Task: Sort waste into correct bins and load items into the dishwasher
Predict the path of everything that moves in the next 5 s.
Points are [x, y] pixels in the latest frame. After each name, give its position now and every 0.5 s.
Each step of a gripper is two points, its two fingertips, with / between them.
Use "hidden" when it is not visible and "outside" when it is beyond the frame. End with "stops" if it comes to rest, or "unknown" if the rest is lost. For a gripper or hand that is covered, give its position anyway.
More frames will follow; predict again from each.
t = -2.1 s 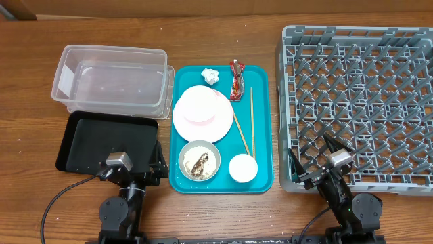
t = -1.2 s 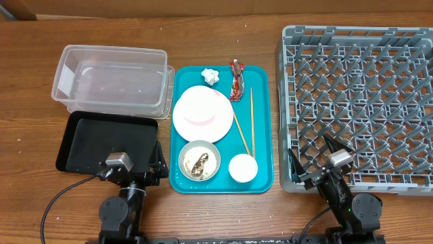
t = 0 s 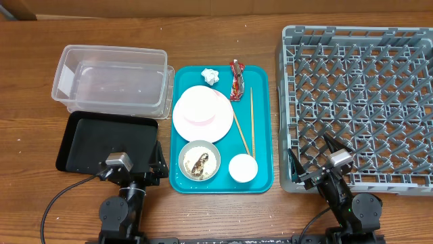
white cup: [243, 168] [243, 168] [243, 168] [243, 168] [242, 167] [241, 165] [240, 163] [234, 145] [228, 125] [223, 129] [298, 122]
robot's left gripper: [125, 145]/[158, 142] [126, 145]/[158, 142] [137, 137]/[164, 140] [136, 134]/[169, 142] [179, 121]/[206, 125] [221, 148]/[244, 159] [229, 159]/[229, 159] [210, 111]/[210, 111] [219, 115]/[219, 115] [224, 118]/[223, 120] [216, 124]/[224, 124]
robot's right gripper: [290, 149]/[324, 134] [290, 149]/[324, 134] [287, 151]/[317, 134] [302, 138]/[336, 127] [300, 116]/[333, 114] [309, 112]/[342, 119] [309, 113]/[342, 121] [286, 118]/[312, 109] [246, 137]/[250, 113] [229, 141]/[233, 123] [300, 127]/[318, 128]

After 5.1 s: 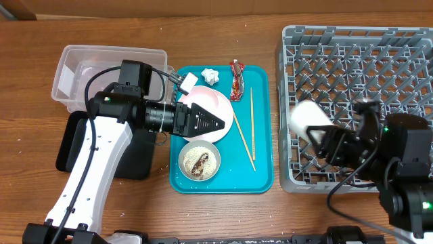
white cup: [310, 121] [313, 141] [304, 147] [302, 146] [302, 146] [302, 146] hidden hidden hidden hidden hidden
grey bowl: [199, 161] [199, 161] [199, 161] [199, 161] [199, 161] [199, 161] hidden hidden [149, 144] [139, 130] [124, 124]
brown food scrap: [200, 165] [200, 165] [200, 165] [200, 165] [200, 165] [200, 165] hidden hidden [152, 157] hidden hidden
white rice: [200, 163] [200, 163] [200, 163] [200, 163] [200, 163] [200, 163] hidden hidden [145, 154] [129, 155] [127, 149]
robot's left gripper: [215, 125]/[224, 124] [213, 125]/[223, 125] [196, 126]/[214, 127] [154, 134]/[180, 132] [170, 152]/[189, 151] [205, 152]/[222, 157] [218, 162]/[219, 162] [203, 158]/[204, 158] [154, 136]/[154, 136] [137, 128]/[137, 128] [124, 125]/[124, 125]
robot's right gripper: [311, 131]/[330, 135] [309, 140]/[328, 148] [292, 126]/[321, 133] [241, 130]/[264, 122] [241, 125]/[271, 119] [242, 128]/[274, 123] [243, 130]/[275, 125] stops

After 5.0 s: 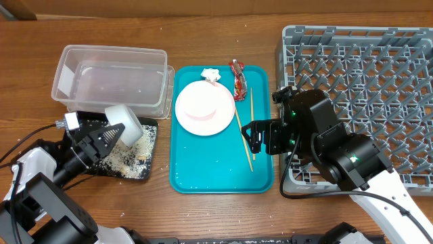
grey bowl: [124, 124] [127, 127] [144, 124] [163, 117] [187, 139] [203, 153] stops
crumpled white napkin: [210, 76] [210, 76] [210, 76] [210, 76] [210, 76] [210, 76] hidden hidden hidden hidden [141, 85]
robot's left gripper: [124, 125]/[124, 125] [127, 129]/[127, 129] [129, 128]/[129, 128] [164, 122]/[164, 122] [210, 149]/[210, 149] [206, 152]/[216, 155] [189, 84]/[213, 86] [205, 69]/[228, 75] [211, 73]/[216, 74] [197, 61]/[197, 61] [135, 64]/[156, 59]
robot's right gripper: [244, 131]/[276, 126] [244, 131]/[276, 127] [244, 131]/[276, 126] [260, 118]/[293, 116] [262, 121]/[295, 119] [262, 123]/[296, 121] [263, 123]/[296, 121] [263, 125]/[296, 124] stops

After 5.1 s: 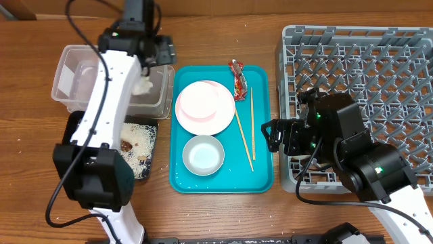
red wrapper: [239, 80] [239, 81] [224, 77] [156, 71] [124, 82] [121, 85] stops
robot's left gripper: [145, 58]/[172, 53] [229, 65]/[250, 70] [245, 86]/[245, 86] [153, 54]/[153, 54] [125, 81]/[147, 74] [112, 106]/[140, 103] [82, 158]/[132, 151] [90, 164]/[139, 162] [90, 130]/[139, 132] [123, 139]/[164, 150] [139, 141]/[174, 150]

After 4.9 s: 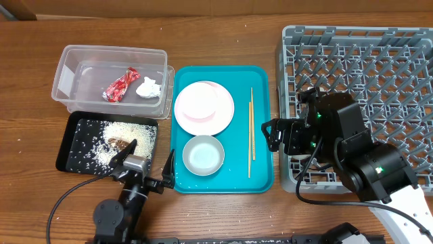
grey bowl: [204, 155] [204, 155] [204, 155] [204, 155] [204, 155] [228, 143] [303, 80] [342, 64] hidden hidden hidden
robot's right gripper: [264, 128]/[297, 126] [264, 128]/[297, 126] [263, 127]/[297, 126] [216, 150]/[246, 145] [212, 156]/[228, 156] [240, 151]/[240, 151] [345, 91]/[346, 92] [368, 83]/[368, 83] [354, 88]/[354, 88] [335, 100]/[345, 101] [316, 107]/[330, 108]

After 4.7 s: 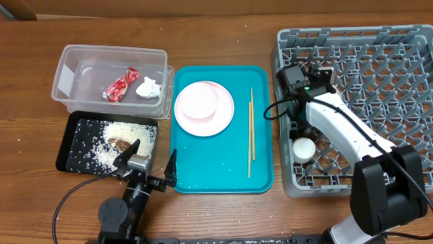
small pink bowl: [199, 102] [199, 102] [199, 102] [200, 102] [216, 99] [296, 62] [359, 69] [377, 80] [373, 90] [374, 89] [360, 90]
robot's right gripper: [327, 107]/[339, 107] [302, 91]/[324, 94] [237, 94]/[258, 95] [207, 106]/[225, 104] [225, 112]/[226, 112] [329, 64]/[329, 64] [391, 91]/[391, 92] [388, 98]/[388, 98] [385, 99]/[385, 99] [386, 98]/[386, 98] [367, 96]/[370, 96]

